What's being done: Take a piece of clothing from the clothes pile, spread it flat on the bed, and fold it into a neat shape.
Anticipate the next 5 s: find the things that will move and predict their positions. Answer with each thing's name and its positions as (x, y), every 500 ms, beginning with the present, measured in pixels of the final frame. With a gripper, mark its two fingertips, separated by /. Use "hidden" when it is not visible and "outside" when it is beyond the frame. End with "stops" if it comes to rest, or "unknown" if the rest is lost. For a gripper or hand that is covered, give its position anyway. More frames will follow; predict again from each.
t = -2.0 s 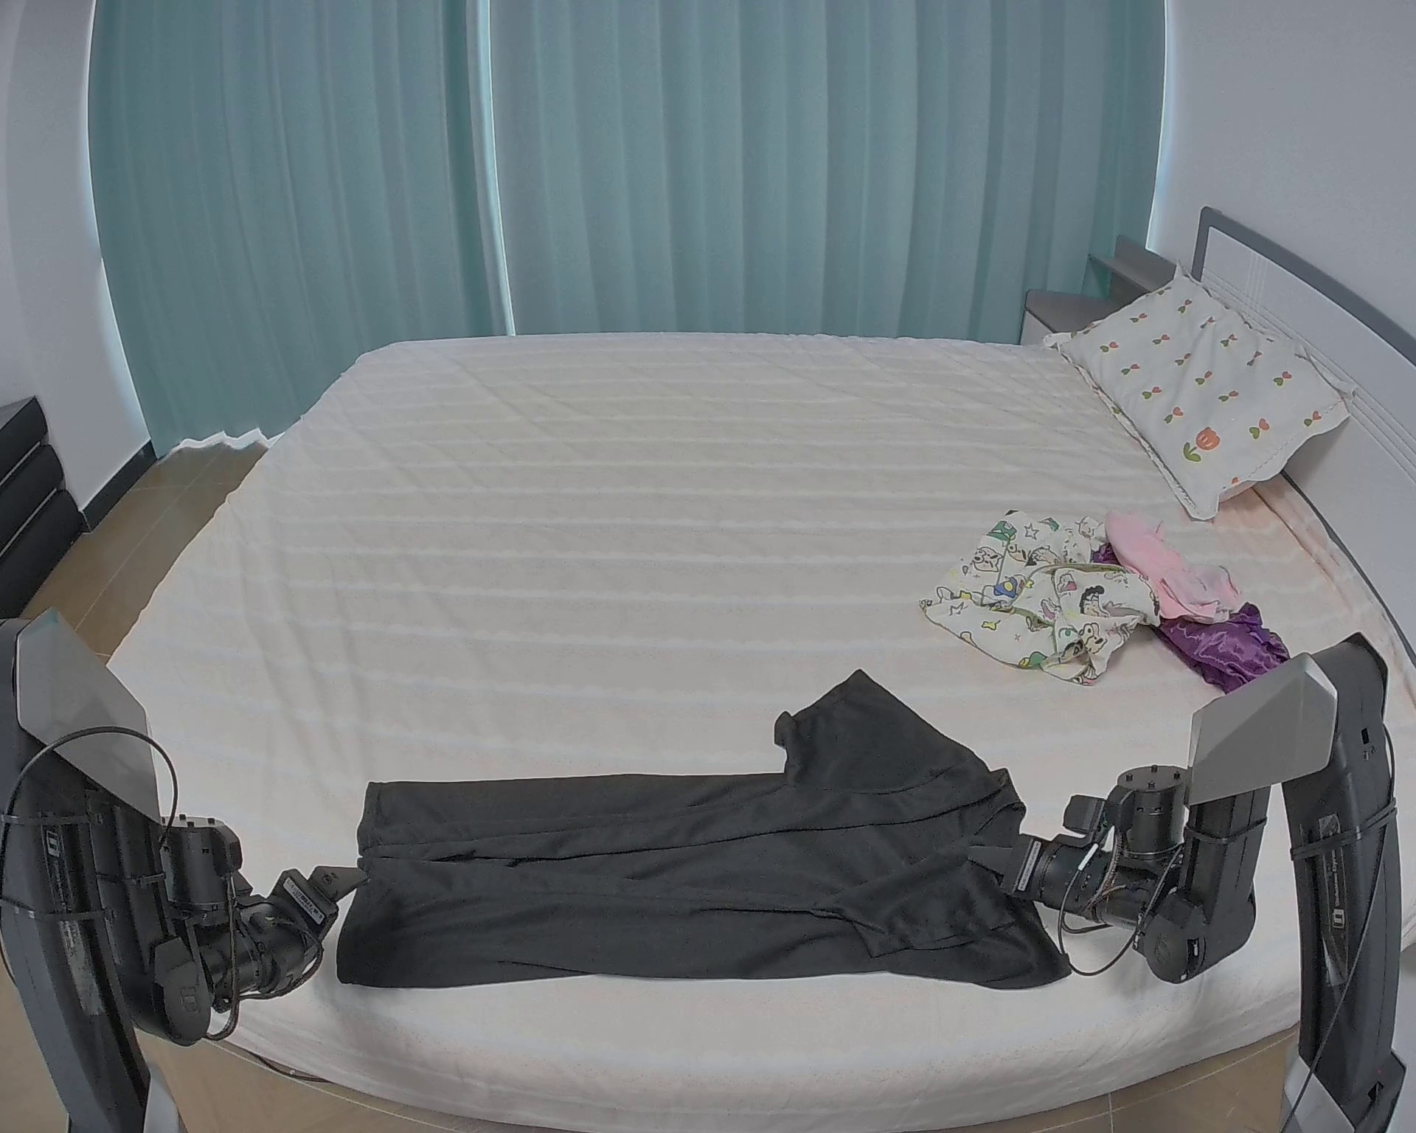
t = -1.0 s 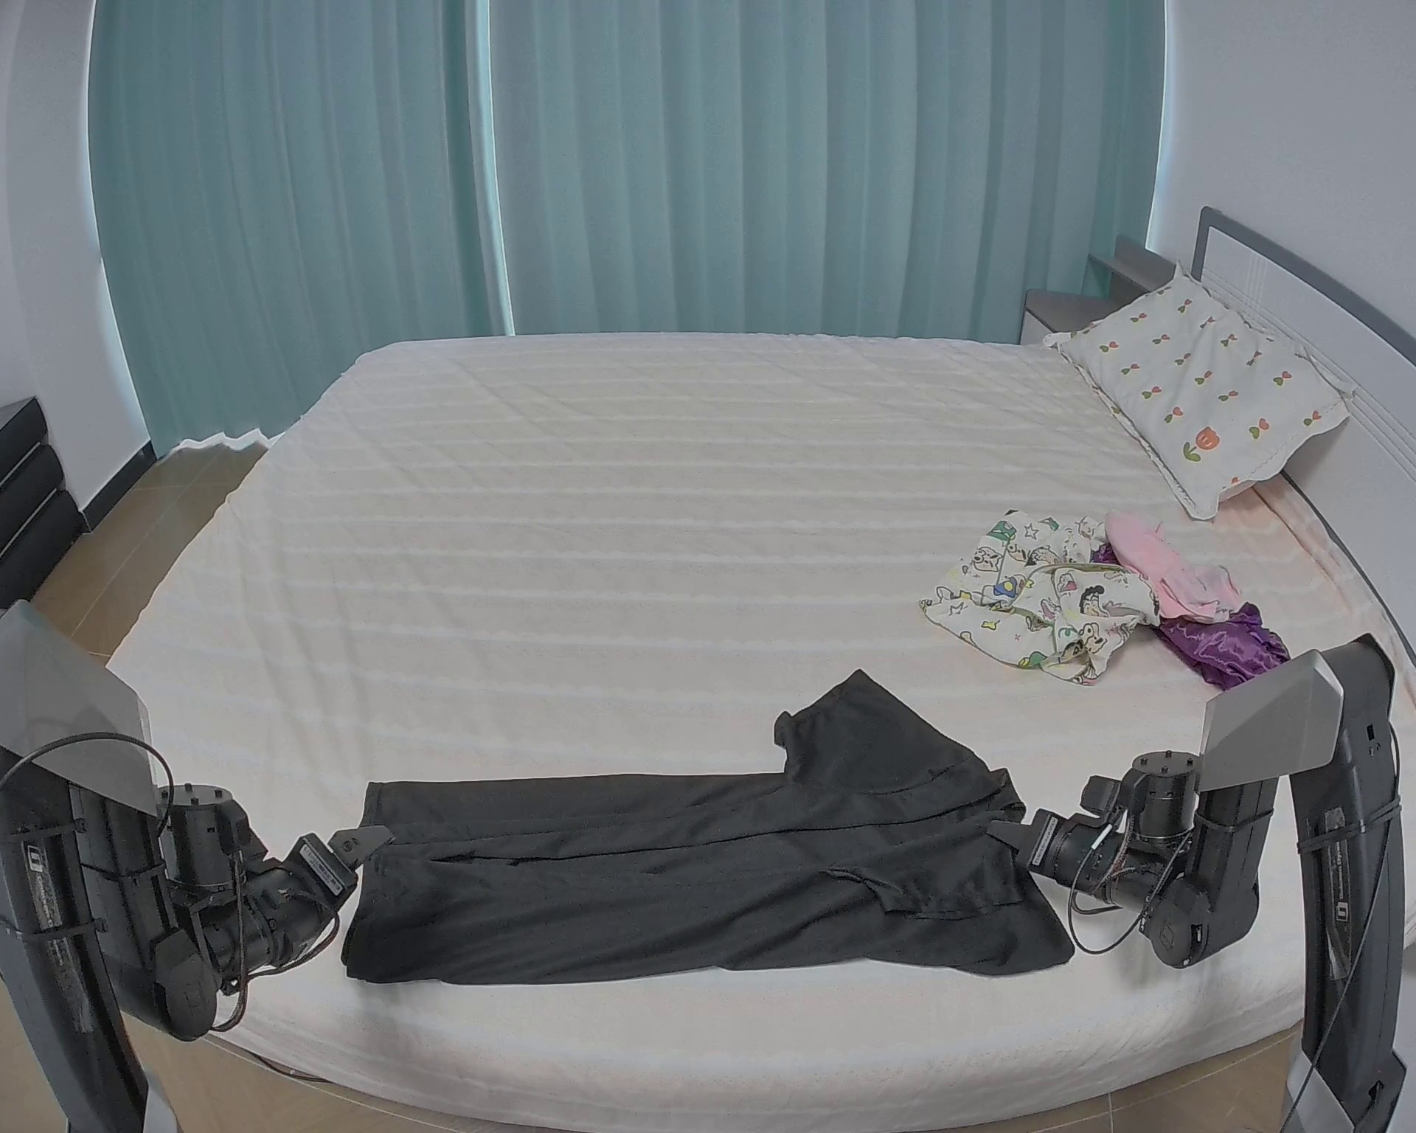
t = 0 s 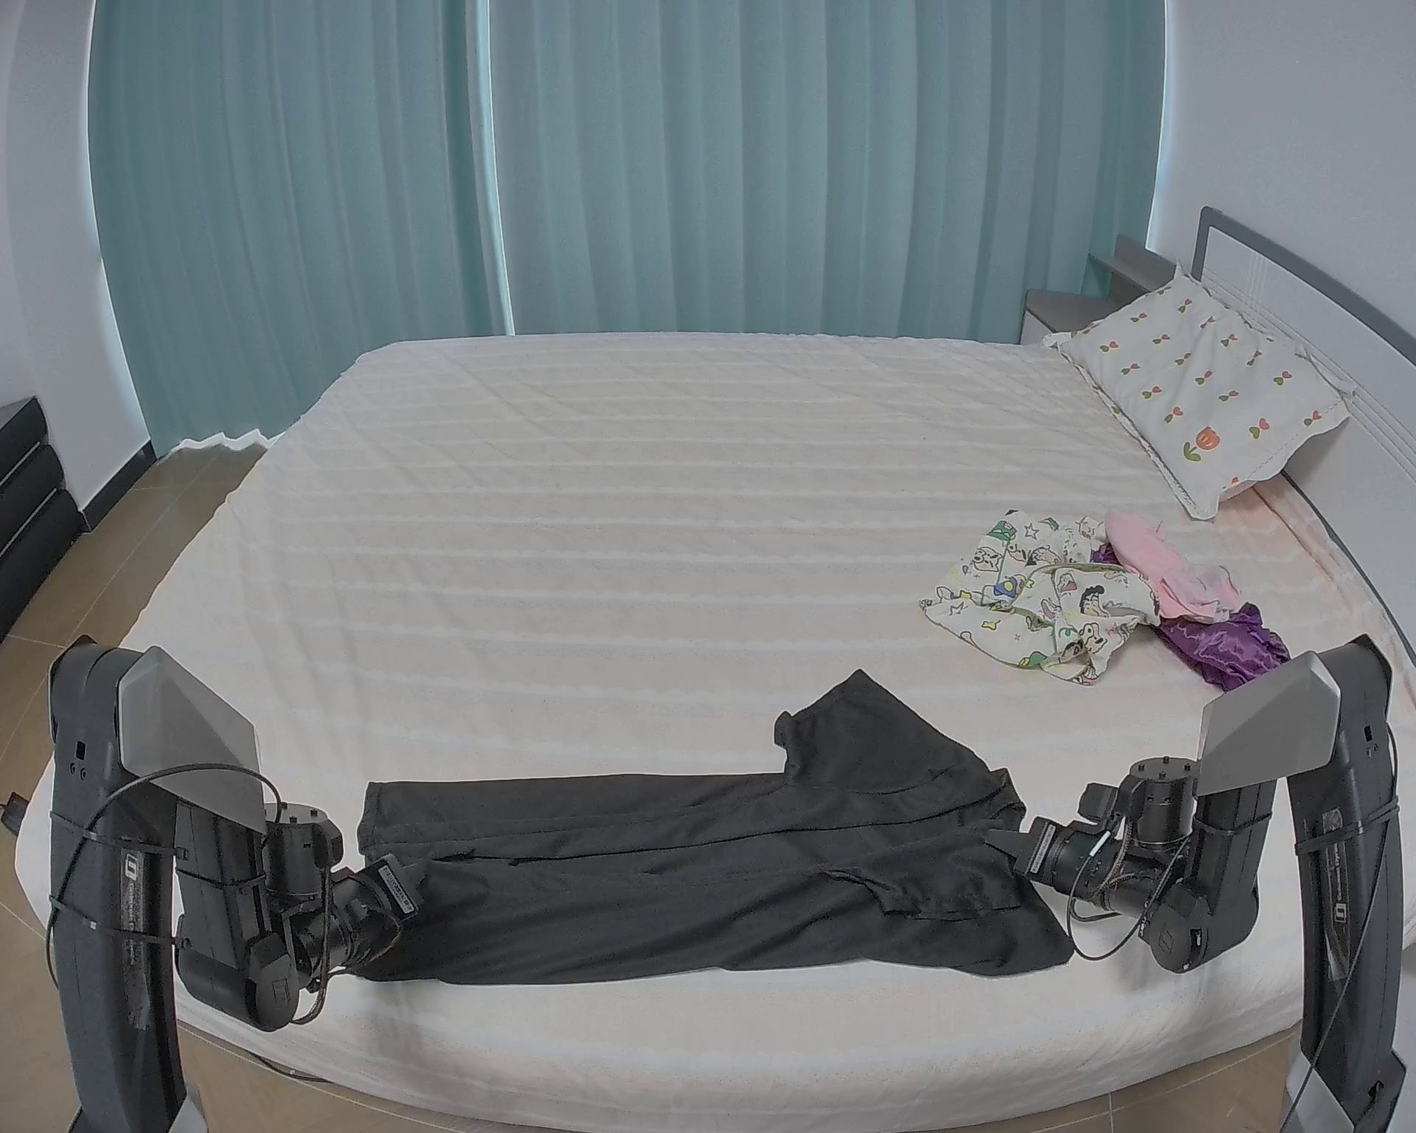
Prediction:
robot's left gripper: (390, 886)/(419, 870) (375, 878)/(379, 875) (364, 879)/(368, 876) (341, 907)/(397, 859) (349, 902)/(394, 838) (333, 883)/(372, 814) stops
robot's right gripper: (991, 833)/(994, 834) (991, 827)/(994, 828) (990, 801)/(994, 802) (967, 788)/(1011, 806) (998, 718)/(1042, 760) (949, 704)/(1001, 742) (921, 726)/(977, 757) (959, 751)/(963, 753) (993, 777)/(996, 778) (1004, 826)/(1011, 826) (974, 796)/(1027, 807)

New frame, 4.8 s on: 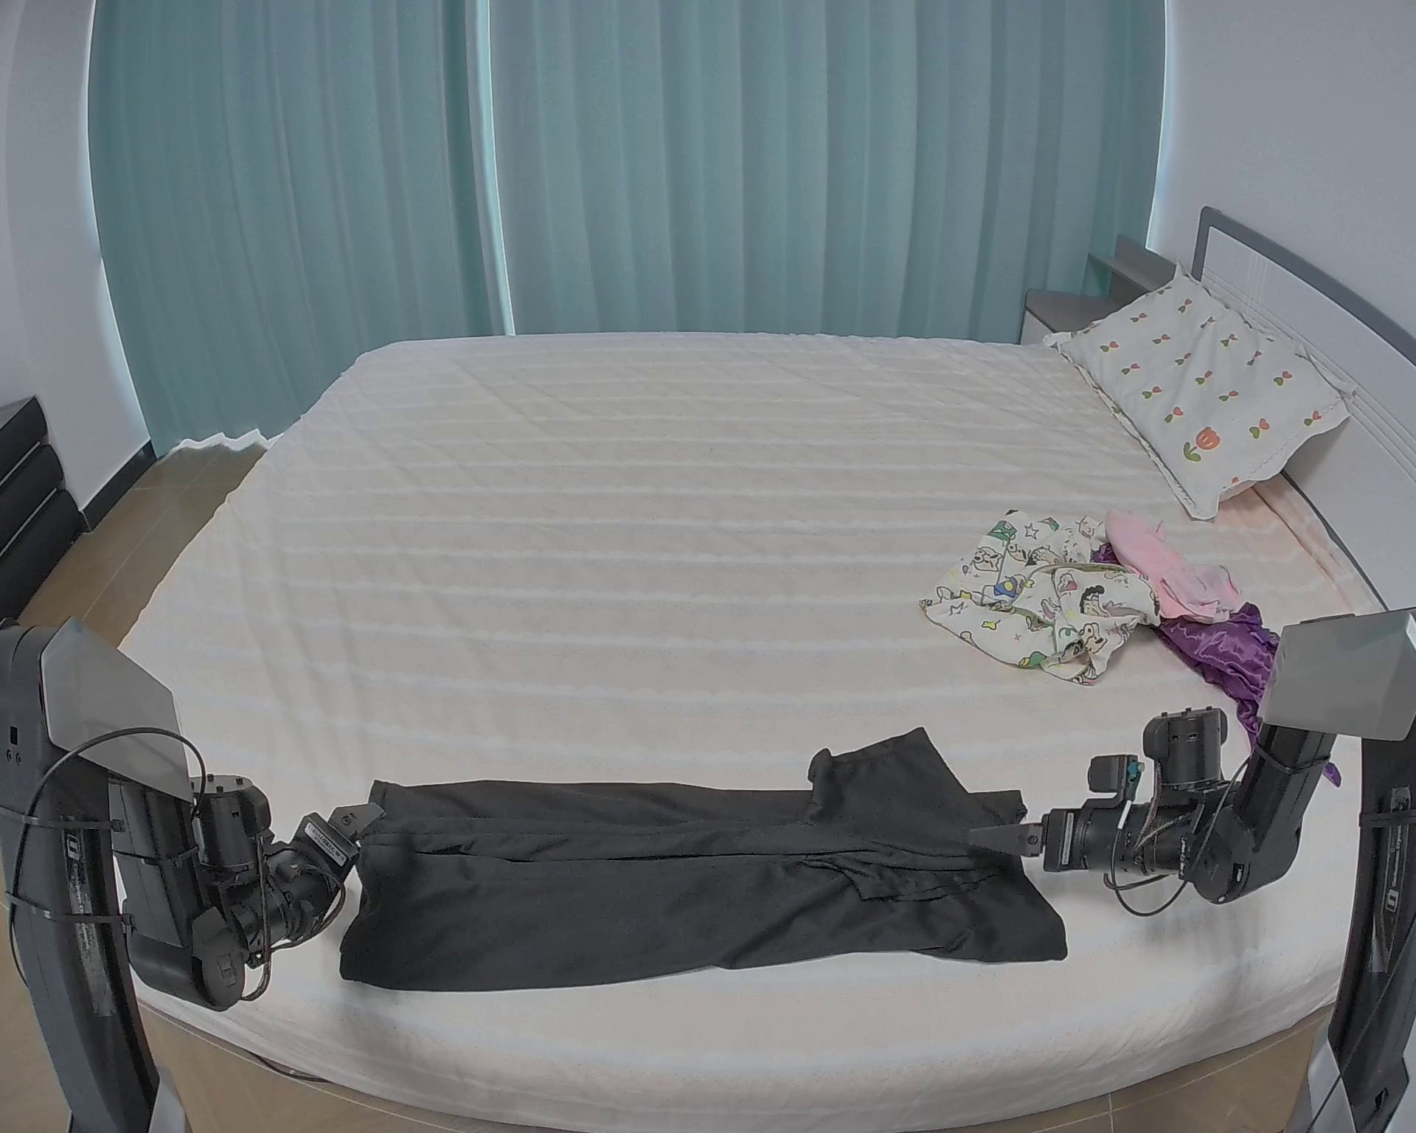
robot's left gripper: (337, 881)/(377, 812) (335, 881)/(375, 813) (335, 881)/(376, 813) (335, 881)/(376, 813) (335, 881)/(375, 812) (325, 848)/(365, 778) (343, 789)/(392, 726) (363, 809)/(419, 757) (387, 785)/(390, 783) (379, 780)/(382, 777) (361, 778)/(364, 774)
robot's right gripper: (975, 831)/(1031, 830) (941, 777)/(994, 795) (936, 807)/(994, 816) (980, 828)/(983, 828) (990, 860)/(1001, 857) (985, 823)/(1040, 821) (997, 781)/(1045, 799) (1001, 792)/(1048, 821) (989, 782)/(1036, 812) (1002, 790)/(1010, 795) (1012, 745)/(1016, 747)

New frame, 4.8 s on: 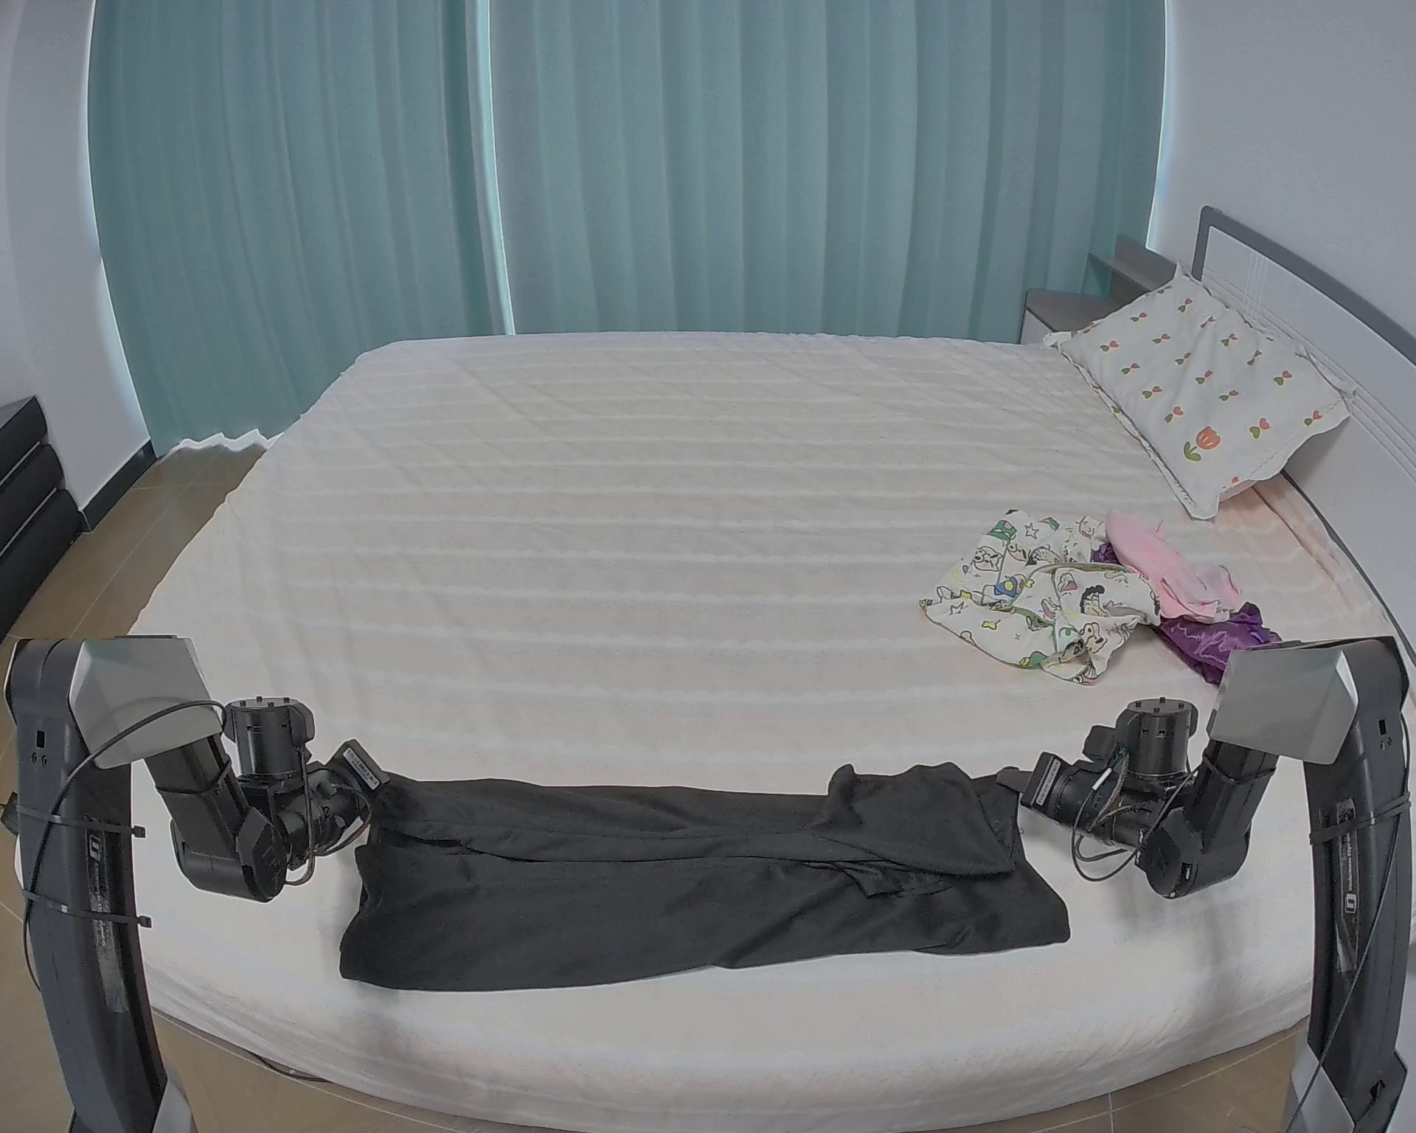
black T-shirt: (706, 872) (704, 867) (702, 863) (701, 861) (701, 861) (701, 861) (701, 861) (701, 861) (696, 861) (684, 863) (653, 865)
robot's left gripper: (373, 777)/(376, 774) (355, 778)/(358, 774) (338, 803)/(381, 753) (328, 793)/(374, 727) (345, 830)/(407, 784) (349, 862)/(423, 836) (365, 854)/(438, 827) (378, 857)/(440, 834) (400, 851)/(406, 849) (379, 842)/(385, 839) (324, 824)/(329, 821)
robot's right gripper: (1004, 774)/(1008, 777) (1009, 744)/(1014, 746) (988, 729)/(1038, 758) (1022, 669)/(1074, 712) (1070, 756)/(1114, 811) (1049, 796)/(1090, 857) (1043, 809)/(1084, 869) stops

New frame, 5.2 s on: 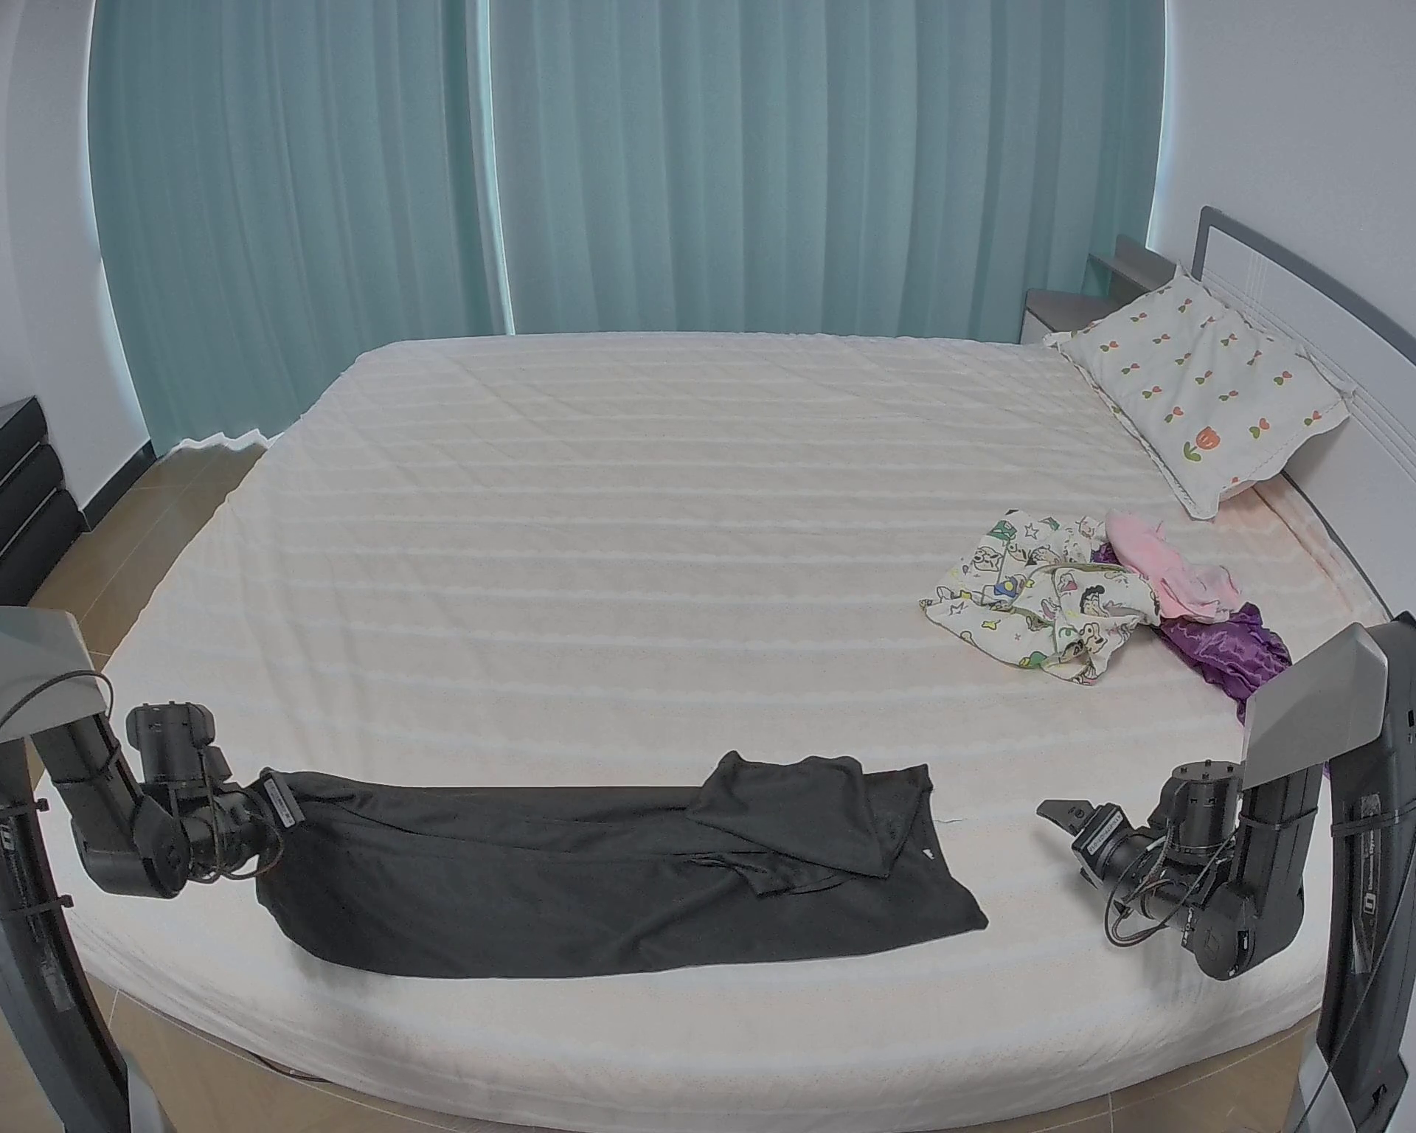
black T-shirt: (622, 867) (613, 870) (615, 870) (616, 870) (581, 867) (532, 873) (516, 879) stops
robot's left gripper: (291, 814)/(296, 811) (302, 792)/(308, 788) (413, 802)/(421, 800) (503, 802)/(511, 799) (566, 786)/(574, 784) (595, 777)/(606, 774) (567, 789)/(659, 743) (581, 776)/(666, 708) (500, 873)/(580, 803) (485, 917)/(546, 840) (485, 939)/(544, 866)

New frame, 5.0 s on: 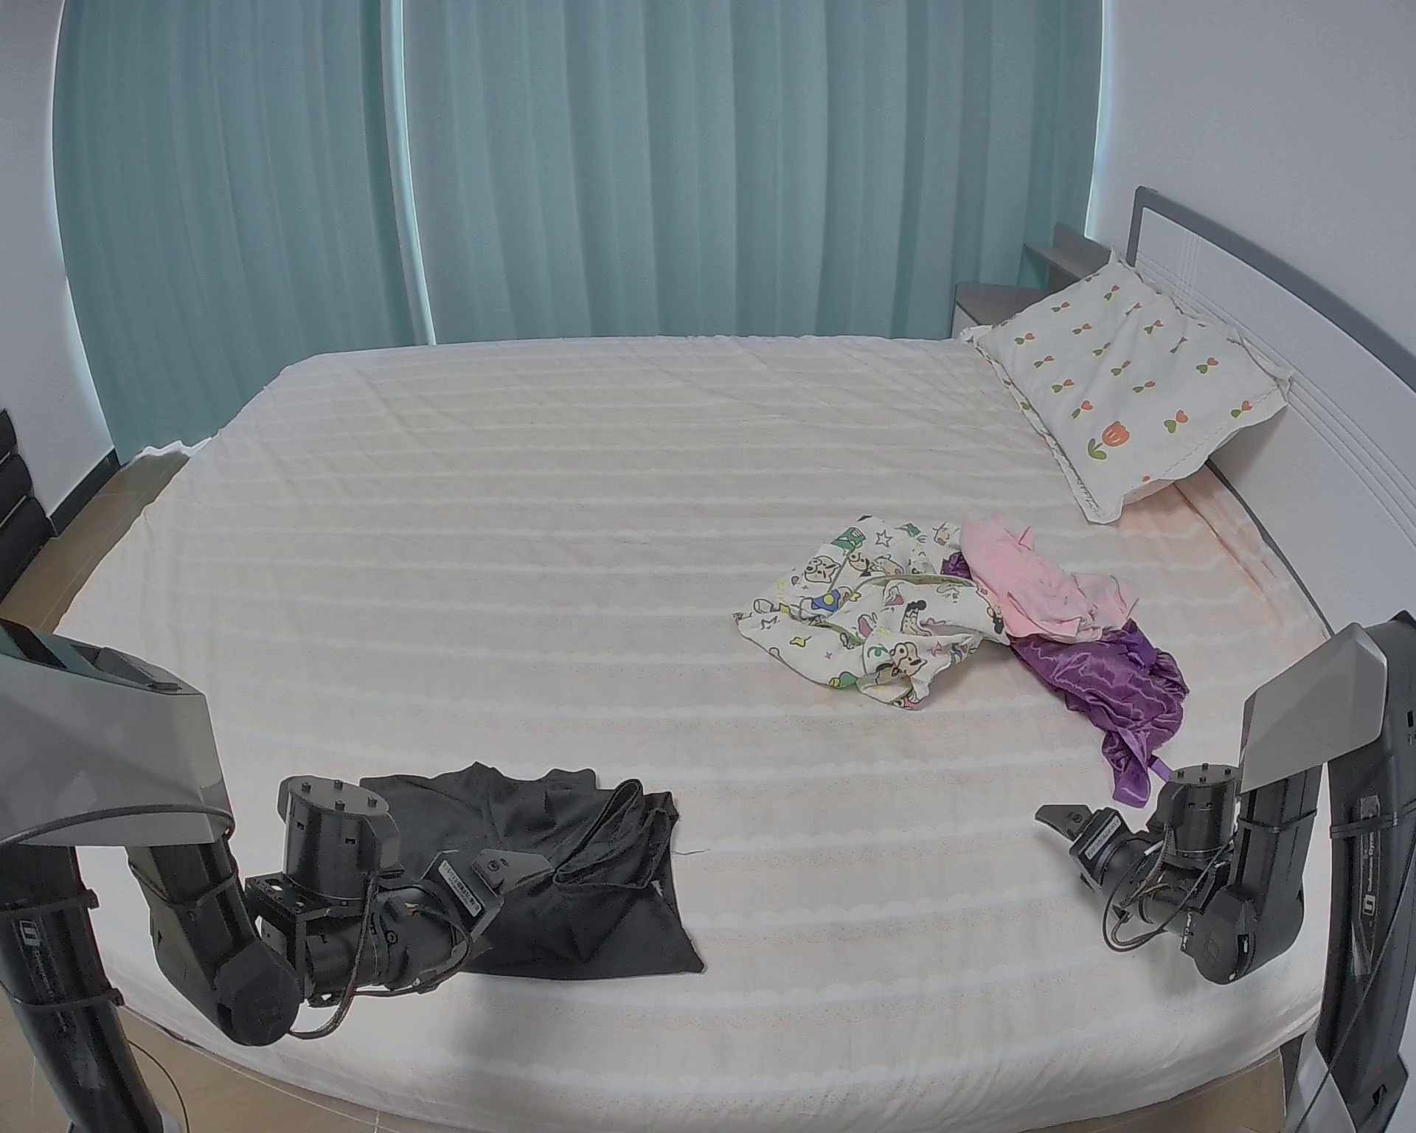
black T-shirt: (516, 879) (516, 879) (522, 848) (529, 823) (602, 828) (701, 832) (742, 837) (783, 841) (801, 839) stops
robot's right gripper: (1043, 811)/(1085, 871) (1040, 812)/(1082, 872) (1033, 817)/(1077, 876) (1029, 818)/(1075, 876) (985, 738)/(1039, 791) (776, 707)/(844, 755) (722, 782)/(798, 820) (752, 743)/(825, 784) (814, 671)/(874, 718) (860, 671)/(915, 720) (900, 712)/(958, 758)

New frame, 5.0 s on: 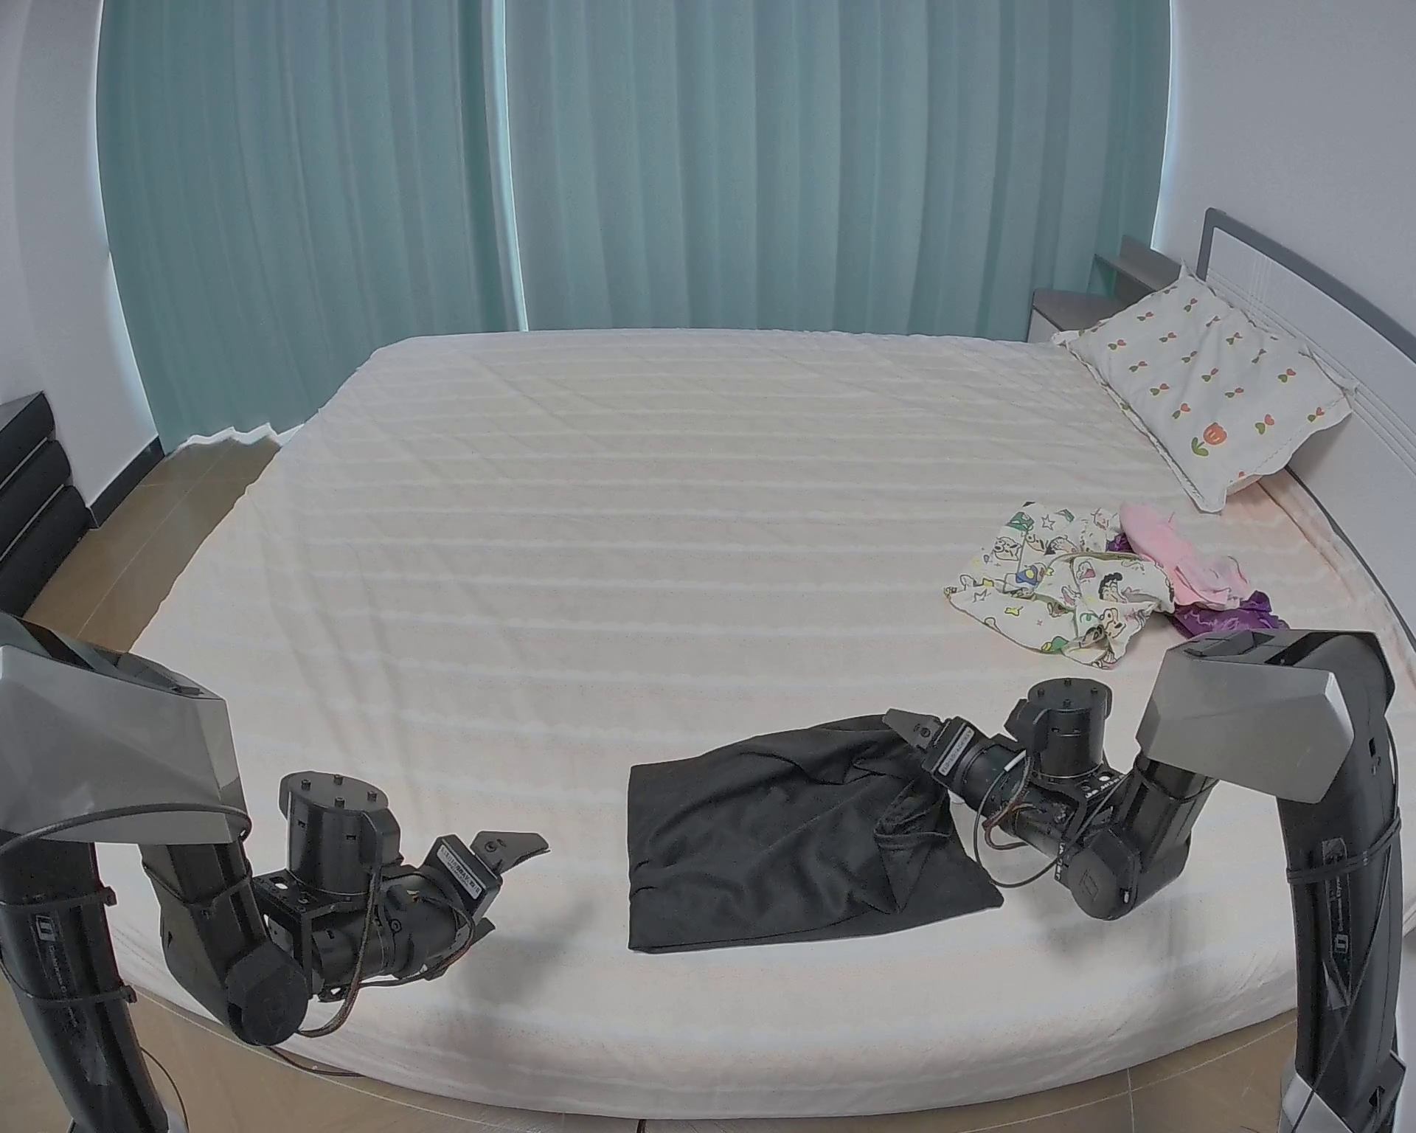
robot's right gripper: (900, 712)/(958, 758) (891, 792)/(961, 816) (893, 824)/(945, 833) (968, 827)/(972, 828) (999, 853)/(1003, 853) (975, 857)/(1035, 853) (982, 779)/(1046, 796) (951, 795)/(1008, 831) (959, 833)/(973, 841) (1001, 879)/(1005, 880) (989, 858)/(1035, 878)

